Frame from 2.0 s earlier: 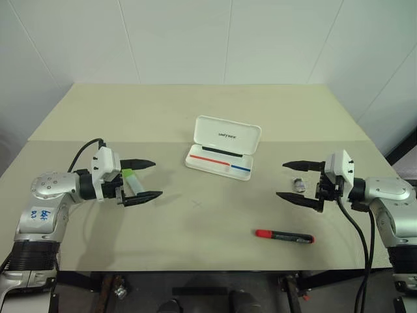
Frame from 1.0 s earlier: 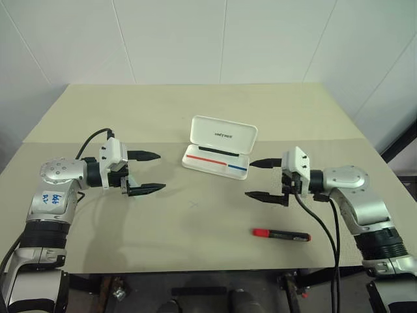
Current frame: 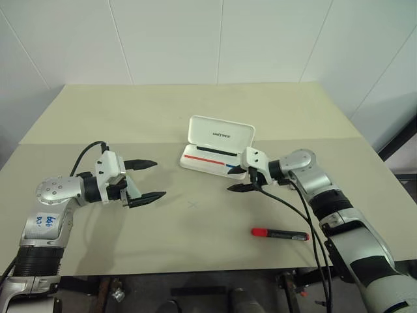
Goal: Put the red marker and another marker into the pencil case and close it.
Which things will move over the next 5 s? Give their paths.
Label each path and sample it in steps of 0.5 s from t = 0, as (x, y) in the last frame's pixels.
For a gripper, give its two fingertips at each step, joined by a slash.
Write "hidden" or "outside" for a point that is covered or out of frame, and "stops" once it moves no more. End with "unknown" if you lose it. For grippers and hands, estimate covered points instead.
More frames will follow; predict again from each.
white pencil case: (218, 148) (216, 147) (216, 146) (214, 148) (217, 146) (215, 147) (214, 169) (220, 180) stops
left gripper: (158, 164)/(166, 192) (156, 165)/(166, 193) (154, 163)/(164, 191) (152, 162)/(164, 190) (153, 157)/(164, 186) (152, 158)/(164, 186) (142, 168)/(152, 196) (141, 170)/(152, 198) (143, 170)/(154, 198) (146, 171)/(156, 199) (149, 174)/(158, 204)
right gripper: (227, 173)/(227, 189) (234, 171)/(233, 187) (237, 168)/(235, 183) (233, 169)/(233, 185) (233, 173)/(231, 181) (233, 174)/(231, 180) (239, 196)/(239, 202) (247, 208)/(247, 214) (245, 209)/(247, 223) (249, 205)/(253, 231) (268, 203)/(271, 231)

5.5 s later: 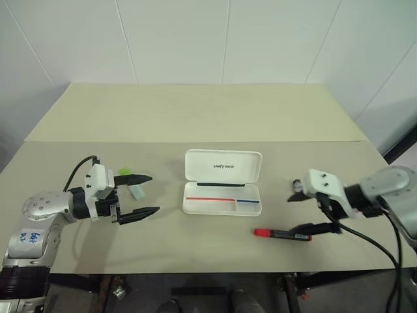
black marker with red cap: (283, 235) (281, 236) (283, 232) (287, 228) (262, 207) (231, 190) (218, 185) (218, 190) (218, 187) stops
left gripper: (152, 178)/(160, 208) (157, 178)/(161, 210) (157, 177)/(161, 209) (156, 177)/(159, 209) (151, 178)/(155, 209) (146, 180)/(151, 210) (145, 180)/(151, 210) (146, 178)/(153, 209) (142, 179)/(155, 202) (119, 186)/(148, 189) (117, 189)/(147, 190)
right gripper: (287, 201)/(289, 231) (298, 217)/(297, 242) (301, 224)/(301, 238) (306, 226)/(307, 235) (281, 204)/(281, 213) (248, 186)/(248, 195) (233, 176)/(234, 190) (233, 173)/(237, 199) (247, 176)/(250, 209) (270, 163)/(267, 200) (264, 162)/(261, 199)

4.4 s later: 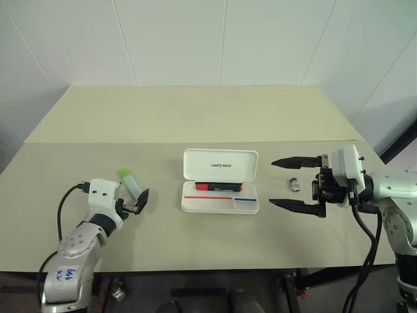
white pencil case: (220, 182) (222, 181) (226, 182) (227, 182) (227, 182) (227, 182) (227, 182) (227, 182) (227, 182) (231, 183) (231, 183)
black marker with red cap: (219, 187) (221, 187) (224, 187) (225, 187) (225, 187) (225, 187) (225, 187) (225, 187) (226, 188) stops
pale highlighter with green cap: (132, 185) (134, 184) (138, 183) (141, 180) (142, 176) (153, 150) (193, 162) (215, 189) (218, 202) stops
small gray eraser: (295, 185) (296, 185) (299, 186) (300, 186) (300, 186) (301, 187) (302, 188) (302, 188) (302, 188) (306, 190) (306, 190)
left gripper: (120, 185)/(148, 189) (118, 188)/(147, 190) (125, 185)/(153, 186) (134, 186)/(148, 186) (136, 184)/(147, 183) (142, 159)/(155, 162) (178, 163)/(185, 175) (199, 184)/(204, 198) (205, 196)/(207, 209) (210, 197)/(212, 210) (209, 195)/(210, 211)
right gripper: (271, 164)/(268, 200) (265, 163)/(262, 199) (262, 165)/(260, 201) (262, 169)/(259, 205) (264, 168)/(261, 204) (266, 165)/(261, 201) (280, 161)/(272, 197) (292, 176)/(283, 211) (294, 176)/(282, 211) (290, 175)/(278, 210) (286, 176)/(274, 212)

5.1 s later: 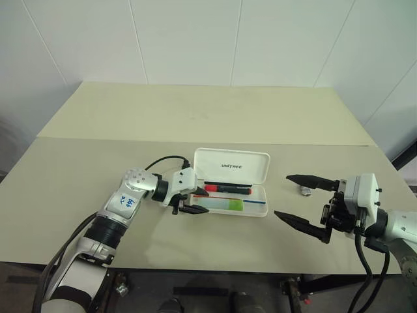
small gray eraser: (306, 190) (306, 190) (305, 189) (304, 188) (302, 187) (300, 182) (300, 167) (258, 195) (248, 203) (248, 203) (251, 204)
left gripper: (209, 195)/(209, 211) (215, 192)/(214, 219) (215, 185)/(213, 216) (204, 172)/(204, 203) (197, 161)/(198, 194) (193, 157)/(194, 190) (194, 157)/(196, 190) (196, 168)/(196, 201) (194, 173)/(193, 206) stops
right gripper: (286, 177)/(274, 212) (284, 177)/(272, 212) (290, 179)/(274, 206) (304, 181)/(282, 194) (311, 184)/(287, 188) (304, 180)/(295, 180) (304, 164)/(296, 168) (257, 191)/(255, 200) (248, 198)/(247, 207) (250, 197)/(248, 208) (250, 187)/(251, 213)

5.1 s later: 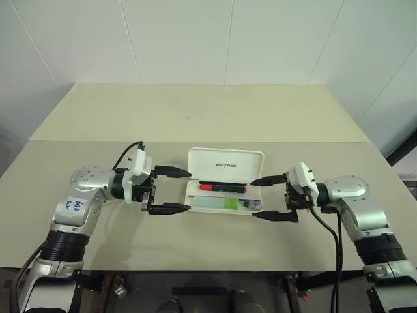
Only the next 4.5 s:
white pencil case: (225, 181) (225, 181) (225, 181) (225, 181) (225, 185) (226, 188) (226, 195) stops
left gripper: (192, 175)/(191, 207) (182, 174)/(183, 194) (175, 163)/(177, 172) (176, 141)/(177, 143) (182, 149)/(183, 151) (188, 157)/(189, 159) (200, 185)/(201, 187) (207, 195)/(207, 197) (209, 186)/(209, 189) (186, 173)/(190, 189)
right gripper: (250, 184)/(251, 214) (262, 174)/(261, 205) (271, 170)/(267, 200) (271, 171)/(267, 202) (272, 173)/(267, 203) (272, 174)/(267, 203) (272, 174)/(266, 203) (271, 177)/(264, 206) (270, 177)/(262, 207) (274, 172)/(265, 199)

